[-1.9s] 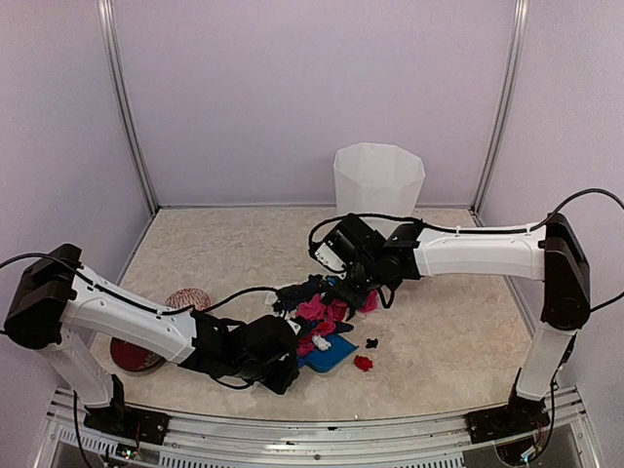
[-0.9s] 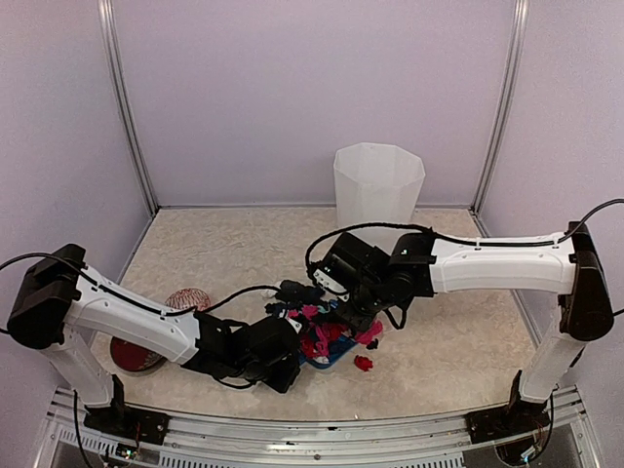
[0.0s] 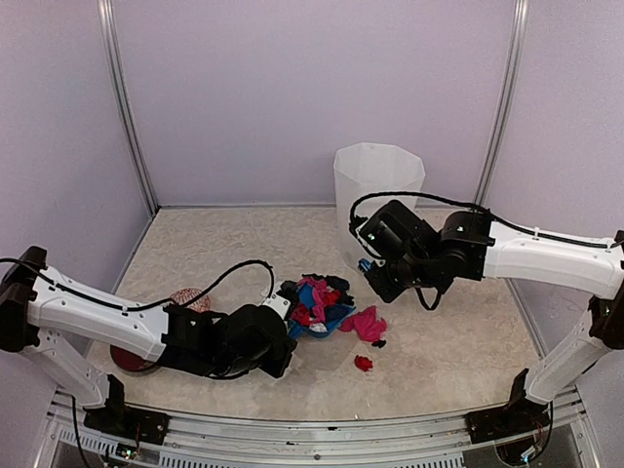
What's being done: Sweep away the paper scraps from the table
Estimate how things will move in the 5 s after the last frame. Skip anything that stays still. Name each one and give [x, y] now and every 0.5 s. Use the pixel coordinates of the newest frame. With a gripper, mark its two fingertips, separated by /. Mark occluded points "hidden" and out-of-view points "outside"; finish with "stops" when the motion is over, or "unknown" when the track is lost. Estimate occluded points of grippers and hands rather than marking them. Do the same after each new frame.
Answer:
blue dustpan: [317, 315] [327, 279] [338, 212] [363, 156] [375, 143] [393, 172] [394, 156] [391, 129] [388, 123] [381, 129] [321, 125]
blue hand brush: [371, 272] [395, 269] [408, 282] [409, 287] [410, 291] [411, 294] [414, 294] [414, 298] [413, 299] [410, 297] [370, 288]
pink and red scrap bundle: [317, 299] [326, 272] [333, 206] [358, 149] [373, 137] [390, 164] [381, 168] [371, 173] hidden hidden hidden
robot's left gripper: [288, 342]/[294, 345] [297, 315]/[303, 318] [305, 246]/[312, 249] [334, 175]/[341, 178] [344, 171]/[350, 173] [361, 191]/[366, 192] [370, 189]/[372, 186] [367, 165]/[365, 159] [364, 156]/[362, 150] [353, 159]/[352, 155] [292, 164]/[295, 163]
robot's right gripper: [380, 271]/[381, 270] [406, 269]/[407, 268] [419, 276]/[420, 275] [420, 280]/[421, 280] [422, 286]/[423, 286] [422, 288]/[423, 288] [428, 289]/[429, 288] [427, 292]/[428, 292] [427, 294]/[428, 294] [425, 291]/[426, 291] [386, 278]/[387, 278]

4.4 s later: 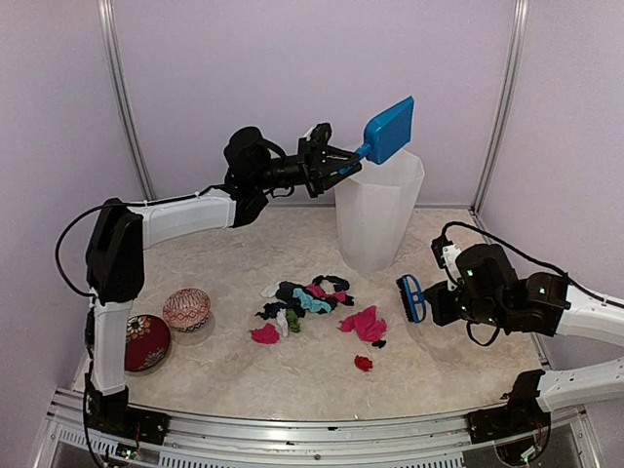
blue dustpan: [387, 133] [334, 118] [247, 160] [203, 174] [201, 173] [200, 174] [202, 178] [206, 182] [208, 195] [205, 210] [211, 216]
blue hand brush: [413, 298] [379, 289] [318, 287] [275, 294] [259, 303] [273, 321] [320, 297] [317, 245] [297, 244] [292, 282] [306, 314]
small pink scrap: [264, 334] [264, 334] [264, 334] [264, 334] [266, 335] [282, 335] [326, 331] [327, 331] [328, 331] [328, 331] [331, 339]
long pink scrap: [327, 292] [327, 292] [327, 292] hidden hidden hidden [339, 274] [339, 274] hidden hidden [339, 279]
light blue scrap: [311, 301] [311, 301] [310, 301] [308, 302] hidden [311, 296] [337, 287] [339, 288] [341, 291] hidden hidden
green scrap: [293, 321] [293, 321] [293, 321] [293, 321] [293, 321] hidden [333, 307] [333, 307] [333, 307] [335, 309] hidden
white scrap: [270, 291] [270, 291] [270, 291] hidden [270, 291] [274, 289] [296, 284] [296, 284] [296, 284] hidden hidden
black scrap bundle: [291, 294] [291, 294] [291, 294] [291, 294] [291, 294] [295, 292] [317, 281] [318, 282] [319, 282] [322, 283] [327, 291]
robot's left gripper: [359, 165]/[358, 160] [308, 153]/[310, 150] [219, 186]/[224, 186] [181, 211]/[187, 211] [179, 211]/[184, 212] [178, 211]/[183, 212] [179, 213]/[184, 213] [181, 213]/[186, 214] [188, 229]/[193, 229] [186, 242]/[191, 242] [192, 248]/[197, 248]
robot's right gripper: [427, 293]/[428, 292] [399, 282]/[399, 281] [337, 280]/[338, 280] [293, 288]/[294, 287] [270, 297]/[271, 297] [289, 316]/[290, 317] [346, 297]/[347, 297] [342, 245]/[343, 245] [310, 250]/[311, 249] [303, 281]/[303, 280] [318, 312]/[318, 310]

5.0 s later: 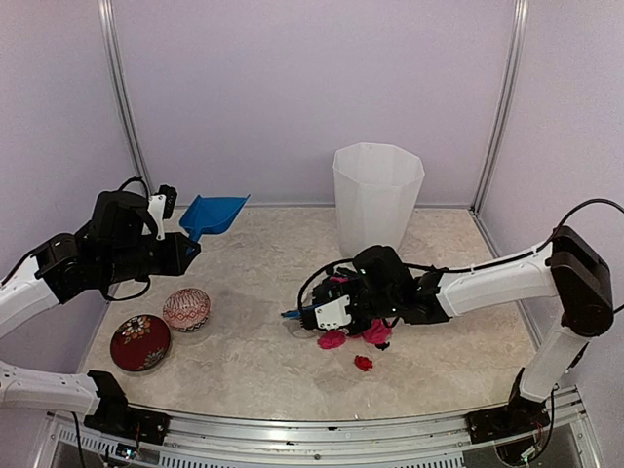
blue dustpan: [211, 216] [218, 224] [220, 232] [223, 237] [241, 256] [258, 287] [263, 316] [260, 321] [264, 340] [270, 357] [283, 370]
blue hand brush: [306, 315] [313, 275] [317, 264] [325, 279] [331, 292] [343, 272] [361, 268] [353, 273] [354, 267] [375, 266] [398, 283]
large pink scrap: [373, 330] [373, 328] [372, 328] [373, 329] [373, 339] stops
long pink scrap: [339, 279] hidden hidden hidden hidden [364, 295] stops
light blue scrap: hidden [342, 297] [342, 297] [344, 300] [352, 313] [359, 316] stops
green scrap: hidden [341, 317] [341, 317] [341, 319] [343, 328] stops
black scrap bundle: [327, 292] [325, 297] [325, 298] [326, 301] [331, 308] [338, 306] stops
robot's left gripper: [192, 249]/[198, 248] [198, 253]/[203, 253] [202, 265]/[207, 265] [201, 266]/[206, 266] [215, 279]/[221, 280] [232, 318]/[238, 319] [236, 344]/[242, 347] [233, 350]/[239, 352] [234, 367]/[240, 370] [235, 383]/[241, 387] [249, 393]/[254, 397]
robot's right gripper: [319, 312]/[319, 311] [331, 276]/[331, 275] [325, 263]/[325, 262] [330, 285]/[330, 284] [343, 299]/[343, 298] [361, 273]/[361, 272] [369, 273]/[369, 272] [356, 277]/[356, 276] [362, 275]/[362, 274] [387, 261]/[387, 260] [412, 282]/[413, 281]

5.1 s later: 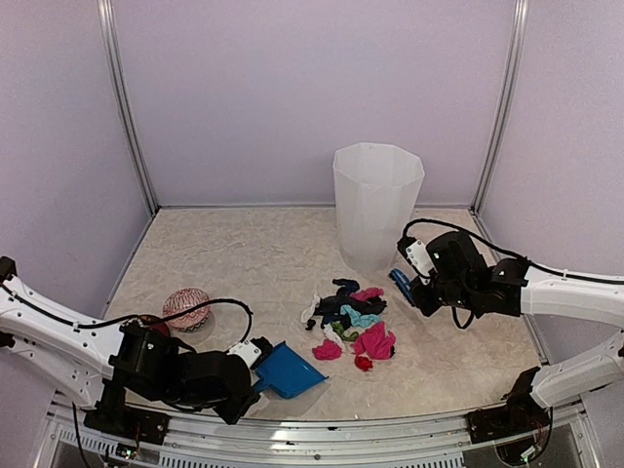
blue dustpan: [287, 372] [287, 373] [294, 361] [303, 353] [307, 349] [306, 344] [305, 340] [306, 334] [309, 315] [319, 285] [335, 240]
blue hand brush: [403, 288] [398, 294] [383, 292] [356, 294] [339, 306] [331, 318] [327, 320] [344, 303] [371, 279] [397, 278] [403, 283]
small pink scrap: [327, 350] [327, 350] [327, 349] [328, 349] [326, 353] [321, 355] [317, 352] [315, 344] [318, 329] [324, 302] [339, 260]
long pink scrap: [367, 293] [367, 293] [364, 293] [347, 296] hidden [309, 317] [308, 321] [314, 309] [339, 282] [373, 276] [381, 276]
light blue scrap: [359, 316] [359, 316] [359, 316] [354, 316] [339, 326] [331, 337] [327, 340] [325, 333] [328, 316] [337, 285] [353, 243]
green scrap: [343, 331] [343, 331] [343, 331] [343, 331] [333, 335] [327, 342] hidden [330, 331] [334, 313] [343, 286] [361, 245]
white scrap: [310, 308] [310, 308] [310, 308] [310, 307] [300, 301] hidden hidden [296, 296] hidden hidden [295, 297]
black scrap bundle: [338, 306] [338, 306] [338, 306] [332, 308] [319, 313] [308, 326] [305, 334] [312, 328] [319, 307] [330, 275] [348, 232]
robot's left gripper: [251, 393]/[256, 397] [253, 394]/[258, 398] [262, 382]/[267, 386] [273, 372]/[278, 375] [278, 368]/[283, 371] [281, 365]/[286, 368] [284, 360]/[288, 363] [282, 356]/[287, 359] [282, 342]/[287, 345] [287, 317]/[293, 320] [296, 272]/[302, 276]
robot's right gripper: [414, 284]/[415, 283] [406, 292]/[407, 291] [389, 289]/[390, 289] [366, 296]/[367, 295] [344, 314]/[344, 313] [335, 322]/[336, 321] [334, 323]/[335, 322] [348, 302]/[348, 301] [382, 278]/[383, 277] [408, 273]/[409, 273] [415, 279]/[416, 279]

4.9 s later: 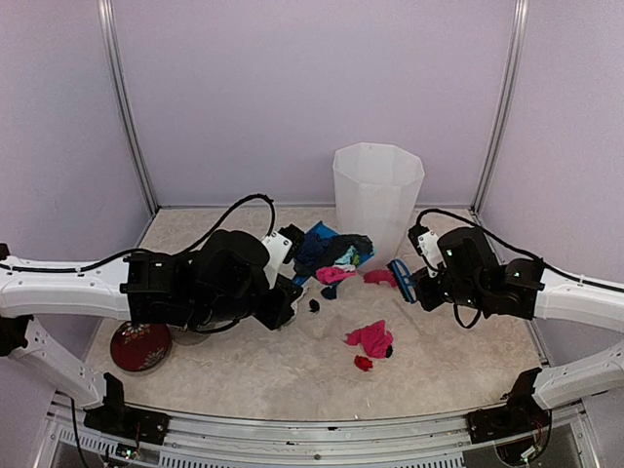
blue dustpan: [329, 254] [362, 198] [392, 167] [395, 161] [393, 136] [390, 110] [390, 107] [392, 110] [389, 107] [363, 105] [293, 147]
blue hand brush: [403, 281] [402, 291] [402, 298] [402, 301] [402, 302] [402, 300] [405, 290] [414, 281] [419, 282] [424, 279] [412, 277]
small pink scrap: [333, 275] [365, 209] [391, 168] [379, 158] [366, 151] [361, 170] hidden hidden hidden hidden hidden
light blue scrap: [346, 257] [382, 195] [412, 159] [408, 146] [399, 139] [387, 167] hidden hidden hidden hidden hidden
green scrap: [354, 259] [389, 199] [419, 167] hidden hidden [373, 174] hidden hidden hidden hidden hidden
black scrap bundle: [341, 247] [375, 185] [403, 153] [390, 146] [374, 144] [359, 176] hidden hidden hidden hidden hidden
robot's left gripper: [293, 286]/[299, 290] [320, 225]/[325, 229] [358, 184]/[363, 187] [365, 181]/[368, 180] [365, 161]/[365, 157] [364, 144]/[362, 139] [363, 141]/[361, 136] [366, 147]/[364, 142] [360, 139]/[359, 134] [334, 135]/[335, 132] [263, 177]/[267, 176]
robot's right gripper: [415, 277]/[416, 276] [414, 282]/[414, 282] [416, 294]/[417, 294] [416, 299]/[417, 298] [417, 298]/[418, 298] [416, 298]/[417, 297] [422, 286]/[423, 286] [432, 280]/[433, 280] [434, 281]/[435, 281] [436, 278]/[437, 277] [421, 276]/[422, 275]

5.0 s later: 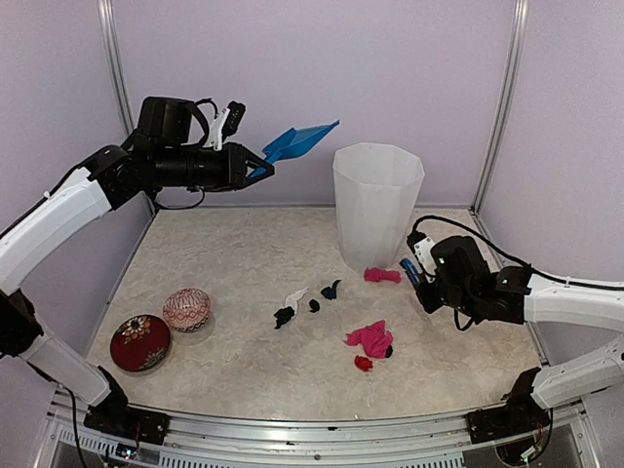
blue dustpan: [295, 143] [248, 206] [238, 213] [240, 217] [236, 219] [214, 215] [205, 214] [219, 227] [241, 275] [242, 319] [220, 310]
blue hand brush: [413, 277] [396, 278] [377, 279] [363, 282] [336, 256] [305, 276] [301, 302] [320, 309] [343, 287] [333, 265] [287, 279]
long pink scrap: [381, 276] [379, 276] [369, 280] [355, 297] [349, 304] [351, 305] hidden hidden [364, 308] stops
white scrap: [295, 297] [295, 297] [295, 297] [295, 297] [295, 297] [295, 299] [303, 315] [319, 329] [326, 330] stops
robot's left gripper: [268, 172]/[272, 171] [225, 233]/[230, 233] [215, 241]/[221, 242] [219, 243]/[224, 244] [214, 248]/[219, 249] [191, 243]/[197, 244] [184, 245]/[190, 245] [197, 255]/[202, 255] [217, 292]/[222, 293] [220, 357]/[226, 360] [198, 345]/[204, 346]
robot's right gripper: [422, 276]/[423, 276] [404, 271]/[405, 270] [384, 281]/[384, 280] [364, 298]/[364, 297] [343, 255]/[344, 254] [308, 276]/[308, 275] [310, 305]/[310, 304] [344, 322]/[344, 321] [365, 279]/[365, 278] [355, 273]/[356, 272] [306, 270]/[306, 270]

